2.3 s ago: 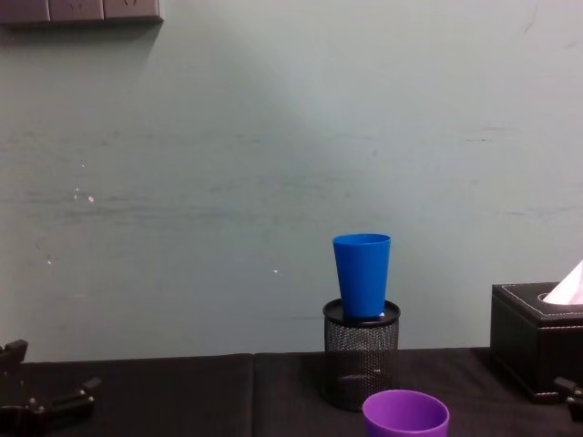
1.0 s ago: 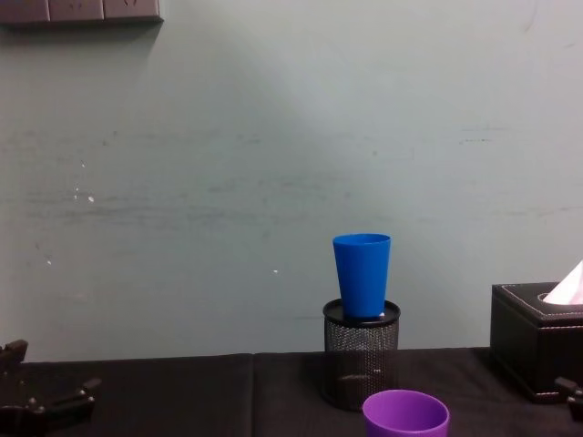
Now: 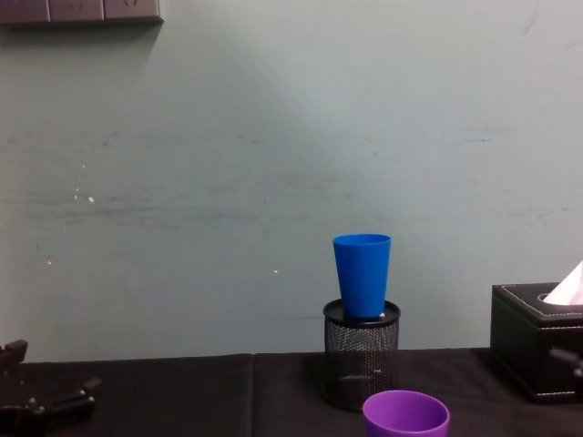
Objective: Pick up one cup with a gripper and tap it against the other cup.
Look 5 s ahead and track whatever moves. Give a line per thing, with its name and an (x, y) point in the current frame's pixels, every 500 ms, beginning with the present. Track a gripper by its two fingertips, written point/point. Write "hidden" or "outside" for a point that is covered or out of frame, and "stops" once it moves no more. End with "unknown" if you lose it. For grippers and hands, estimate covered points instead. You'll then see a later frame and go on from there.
purple plastic cup: (404, 435) (404, 435) (404, 435) (404, 435) (404, 435) (407, 434) (407, 429) (401, 377) (394, 325) stops
robot's right gripper: (553, 363)/outside outside/(558, 397) outside/(480, 416) outside/(435, 411) outside/(419, 406) outside/(415, 409) (380, 435)/(413, 404) (374, 365)/(407, 339) (365, 307)/(399, 284) stops

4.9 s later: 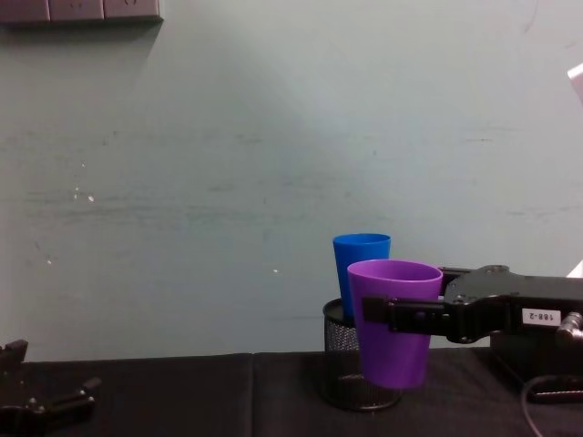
purple plastic cup: (394, 321) (394, 322) (394, 322) (394, 322) (394, 322) (394, 322) (393, 324) (392, 325) (383, 314) (375, 298) (372, 288)
robot's right gripper: (366, 306)/(398, 283) (365, 307)/(398, 283) (365, 307)/(398, 283) (365, 307)/(398, 283) (365, 307)/(398, 283) (365, 307)/(398, 283) (365, 307)/(398, 283) (363, 311)/(396, 287) (354, 295)/(389, 278) (349, 283)/(385, 268) (347, 272)/(382, 260)

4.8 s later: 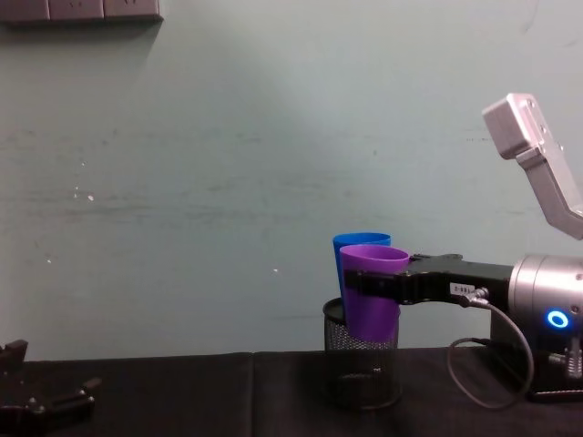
purple plastic cup: (373, 291) (371, 283) (369, 277) stops
robot's right gripper: (348, 277)/(383, 263) (345, 266)/(380, 255) (344, 260)/(379, 250) stops

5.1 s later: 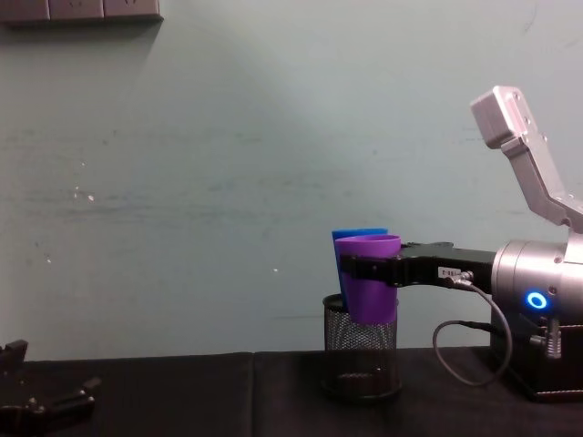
purple plastic cup: (369, 278) (369, 278) (369, 278) (368, 279) (367, 281) (378, 302) (392, 342) (398, 399) (403, 426) (406, 431) (408, 433)
robot's right gripper: (344, 261)/(379, 251) (344, 261)/(379, 251) (344, 261)/(379, 251) (343, 263)/(378, 251) (338, 258)/(373, 246) (347, 284)/(383, 267) (364, 328)/(400, 305) (366, 389)/(402, 361) (375, 422)/(412, 395) (377, 425)/(413, 399) (370, 431)/(421, 395)

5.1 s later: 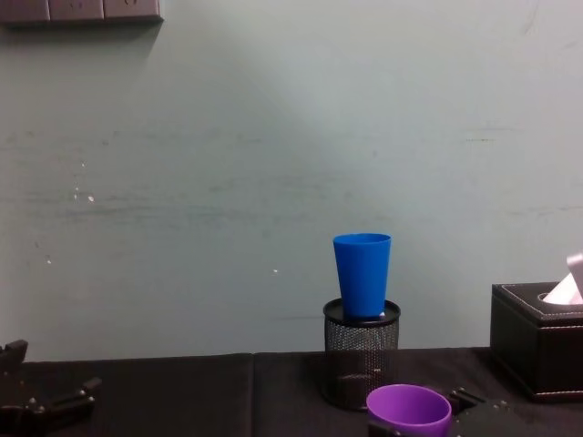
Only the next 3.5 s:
robot's right gripper: (370, 431)/(421, 395) (370, 410)/(421, 375) (402, 310)/(461, 287) (460, 308)/(532, 298) (488, 358)/(564, 351) (483, 375)/(559, 369) stops

